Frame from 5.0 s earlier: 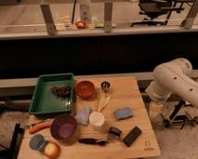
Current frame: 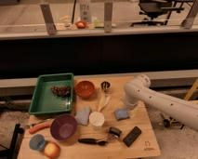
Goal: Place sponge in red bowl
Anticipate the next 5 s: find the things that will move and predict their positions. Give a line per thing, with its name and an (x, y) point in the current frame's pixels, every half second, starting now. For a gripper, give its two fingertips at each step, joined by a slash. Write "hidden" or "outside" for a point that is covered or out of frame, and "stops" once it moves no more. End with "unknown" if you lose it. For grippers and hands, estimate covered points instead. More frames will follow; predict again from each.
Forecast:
blue sponge: (123, 114) (123, 114) (123, 114) (123, 114) (123, 114) (122, 114) (121, 114) (121, 111) (121, 106) (121, 102) (121, 98)
robot's right gripper: (131, 116)/(119, 100) (130, 115)/(118, 100) (130, 115)/(118, 100) (130, 115)/(118, 100) (131, 114)/(118, 99) (130, 115)/(118, 101) (129, 115)/(119, 104) (124, 111)/(123, 110) (126, 107)/(125, 106) (127, 101)/(126, 101) (124, 95)/(123, 94)

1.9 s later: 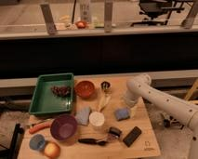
blue sponge: (123, 114) (123, 114) (122, 114) (121, 111) (121, 107) (121, 103) (121, 99) (118, 97) (115, 95) (111, 93) (108, 92)
robot's right gripper: (131, 114)/(118, 99) (131, 115)/(118, 100) (130, 116)/(118, 103) (126, 113)/(122, 108) (125, 108)/(124, 107) (127, 102)/(126, 101) (124, 96)/(123, 95) (120, 90)/(119, 89) (115, 87)/(114, 86) (111, 86)/(110, 85) (105, 85)/(104, 84)

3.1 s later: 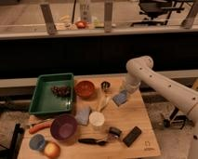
blue sponge: (121, 98) (117, 96) (114, 95) (111, 93) (107, 91) (104, 90) (101, 88) (97, 86) (94, 85) (92, 83) (92, 82)
robot's right gripper: (124, 95)/(123, 94) (119, 89)/(118, 88) (114, 87)/(113, 86) (109, 86)/(108, 85) (104, 85)/(103, 84) (101, 84)/(100, 83) (99, 82)/(98, 82) (97, 82)/(96, 81) (96, 81)/(95, 81) (96, 80)/(95, 80) (95, 80)/(94, 79)

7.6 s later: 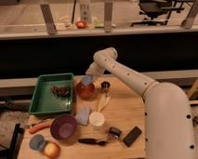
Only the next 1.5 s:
blue sponge: (87, 80) (85, 81) (84, 81) (83, 84)
robot's right gripper: (90, 76)/(90, 76) (87, 78)/(87, 77) (87, 79)/(86, 78) (87, 80)/(85, 79)

